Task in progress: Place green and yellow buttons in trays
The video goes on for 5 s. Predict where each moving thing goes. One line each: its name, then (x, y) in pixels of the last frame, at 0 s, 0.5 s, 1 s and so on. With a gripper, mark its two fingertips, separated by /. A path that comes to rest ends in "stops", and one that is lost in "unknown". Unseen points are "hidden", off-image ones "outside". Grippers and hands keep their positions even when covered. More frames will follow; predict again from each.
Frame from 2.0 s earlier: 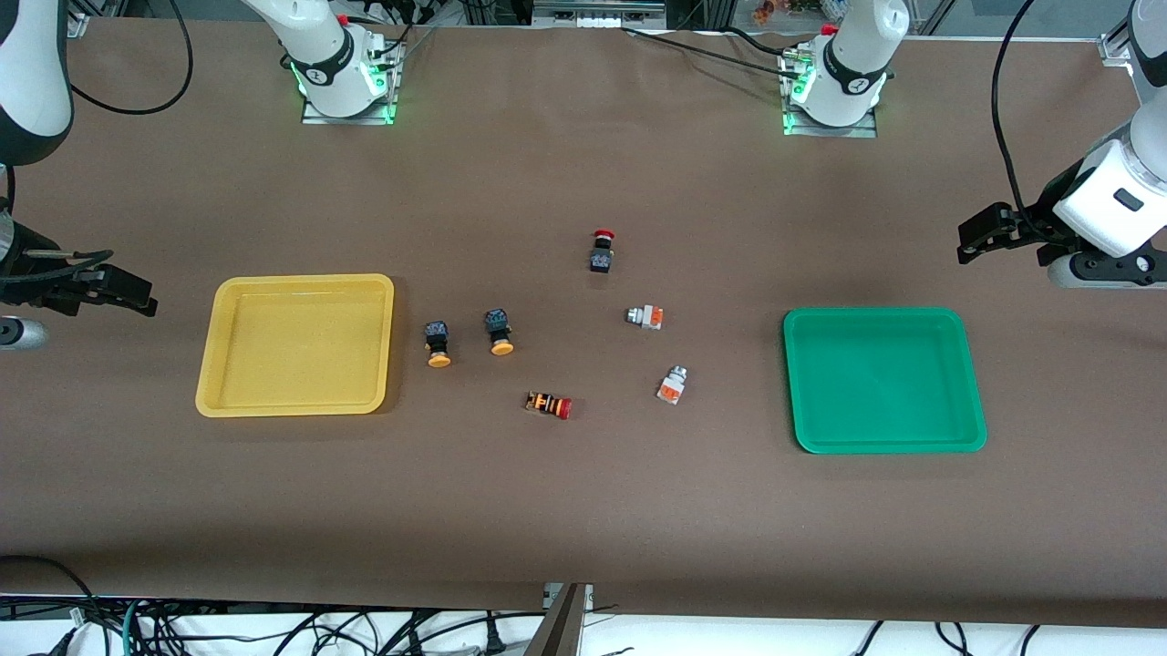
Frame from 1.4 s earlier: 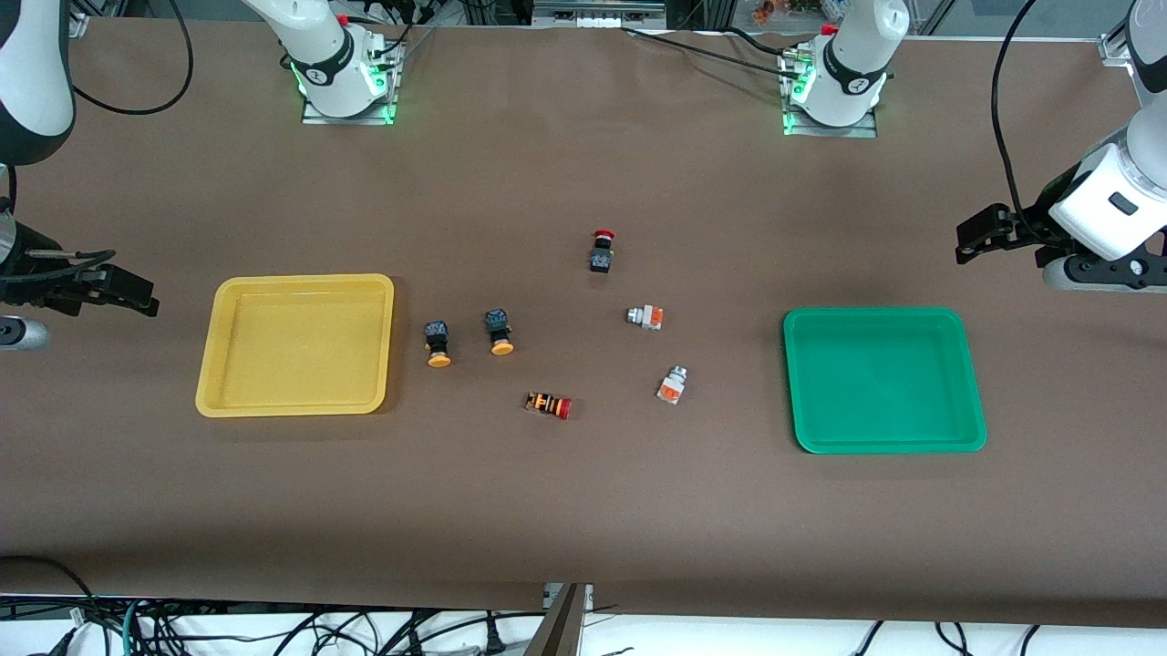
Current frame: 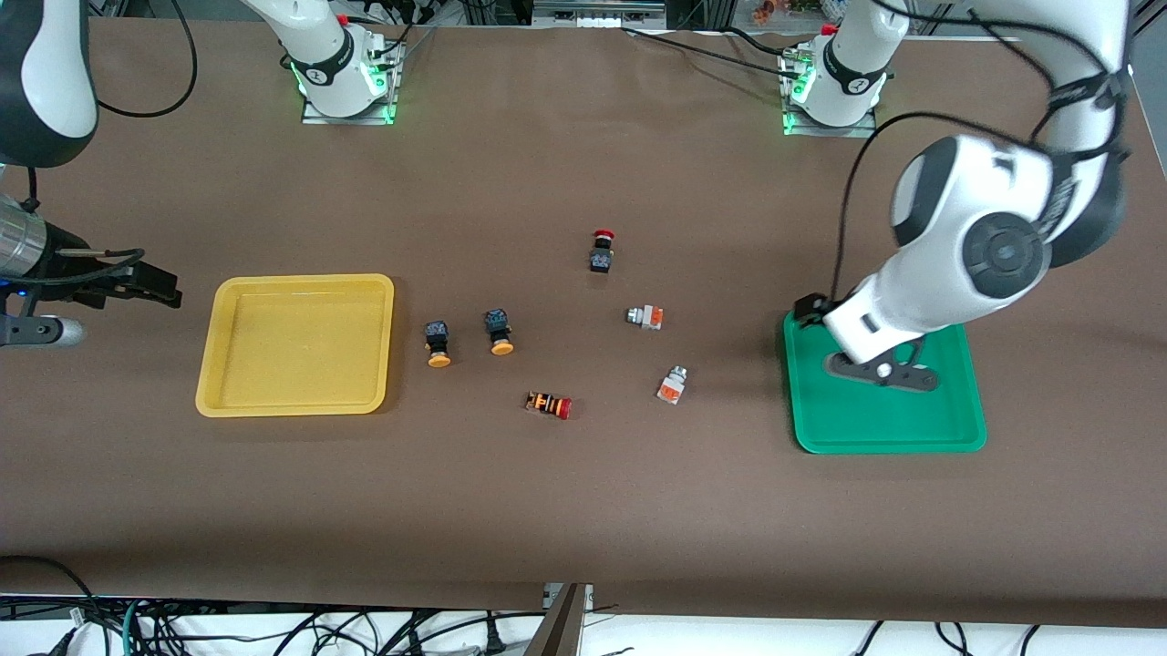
yellow-capped black button: (438, 343) (438, 343) (438, 343) (438, 343) (438, 343) (438, 343) (438, 343) (438, 343) (434, 348) (326, 362) (251, 367)
white and orange button with green cap: (671, 384) (671, 384) hidden hidden hidden hidden hidden (852, 383) hidden (853, 383) (853, 383)
robot's left gripper: (805, 323)/(866, 334) (689, 372)/(743, 382) (647, 376)/(695, 389) (649, 381)/(693, 393) (659, 381)/(679, 387) (697, 364)/(719, 369) (835, 370)/(858, 379) (852, 370)/(881, 384) (787, 352)/(840, 360) (689, 336)/(734, 312) (648, 343)/(668, 299)
robot's right gripper: (107, 302)/(177, 302) (209, 304)/(277, 304) (318, 357)/(376, 354) (374, 372)/(426, 369) (399, 367)/(447, 364) (406, 363)/(452, 361) (421, 359)/(456, 358) (434, 357)/(450, 357) (427, 367)/(444, 366) (333, 383)/(351, 381) (251, 373)/(268, 370)

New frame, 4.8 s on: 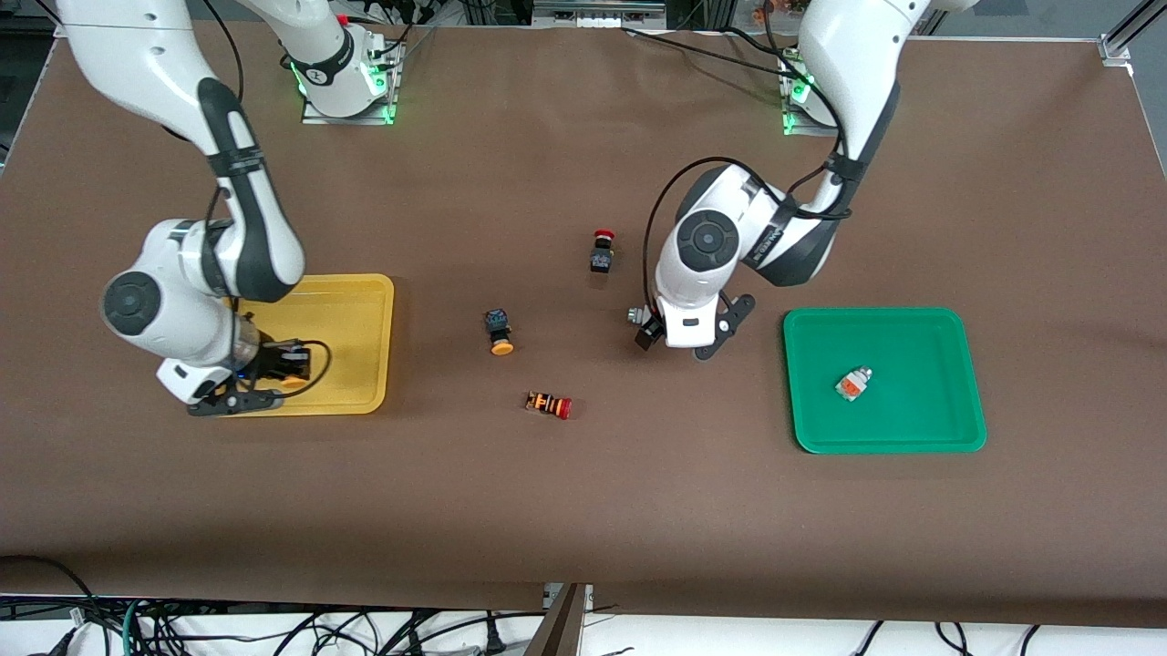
yellow-capped black button: (286, 368) (213, 366) (217, 369) (219, 370) hidden (246, 359) (246, 359) (246, 359) (246, 359) (246, 359) hidden
yellow-capped black button: (498, 332) (498, 332) (498, 332) (498, 332) (498, 332) (498, 332) (498, 332) (498, 332) (497, 333) (440, 349) (350, 360)
white and orange button with green cap: (644, 317) (644, 317) (644, 317) (648, 318) (655, 319) (791, 333) (878, 353) (896, 363) stops
robot's left gripper: (651, 338)/(684, 302) (641, 339)/(656, 295) (636, 333)/(651, 292) (642, 329)/(650, 306) (679, 330)/(687, 310) (772, 342)/(785, 324) (870, 362)/(887, 348) (895, 375)/(919, 359) (902, 352)/(952, 325) (925, 314)/(994, 326) (961, 257)/(1037, 265)
robot's right gripper: (287, 378)/(305, 375) (232, 369)/(249, 365) (225, 371)/(260, 364) (250, 375)/(298, 367) (350, 352)/(399, 350) (431, 341)/(478, 334) (469, 335)/(512, 327) (479, 337)/(518, 329) (491, 339)/(512, 334) (435, 352)/(458, 347) (326, 370)/(350, 365)

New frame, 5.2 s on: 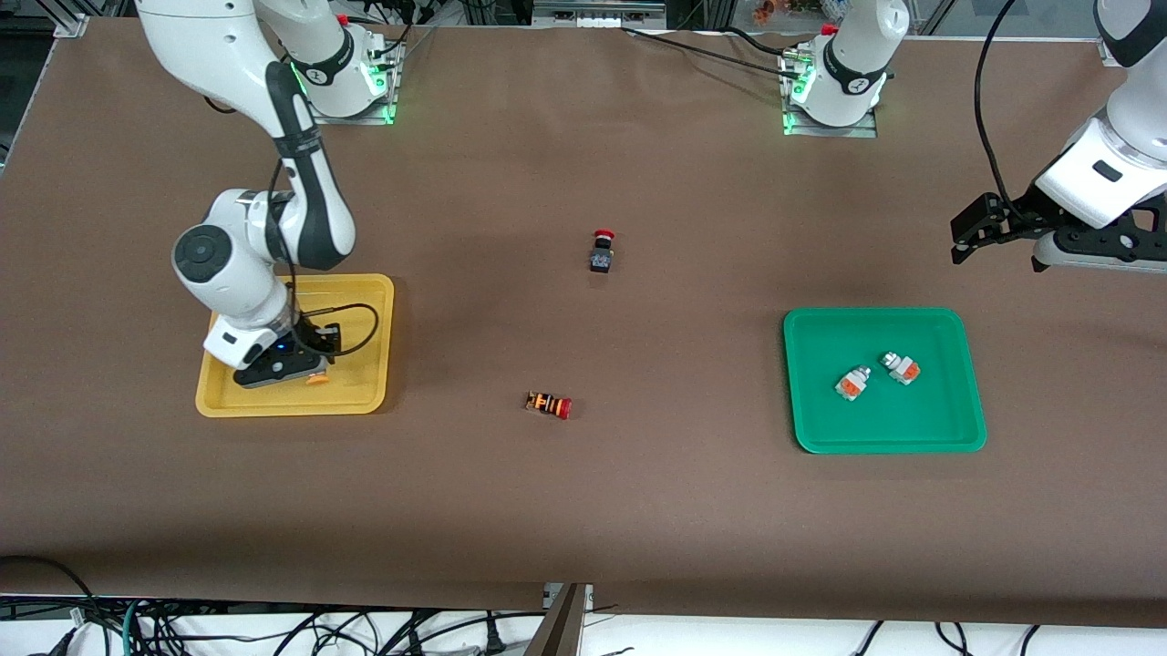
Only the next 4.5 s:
robot's left gripper: (956, 258)/(1031, 264) (956, 259)/(1031, 265) (945, 259)/(1020, 267) (943, 256)/(1017, 263) (936, 254)/(1010, 262) (931, 247)/(1005, 256) stops
robot's right gripper: (307, 366)/(330, 360) (302, 361)/(335, 354) (256, 375)/(306, 363) (139, 338)/(198, 321) (86, 305)/(154, 292) (129, 323)/(195, 316) (103, 315)/(173, 308) (66, 270)/(138, 268) (46, 274)/(122, 274) (48, 275)/(124, 275)

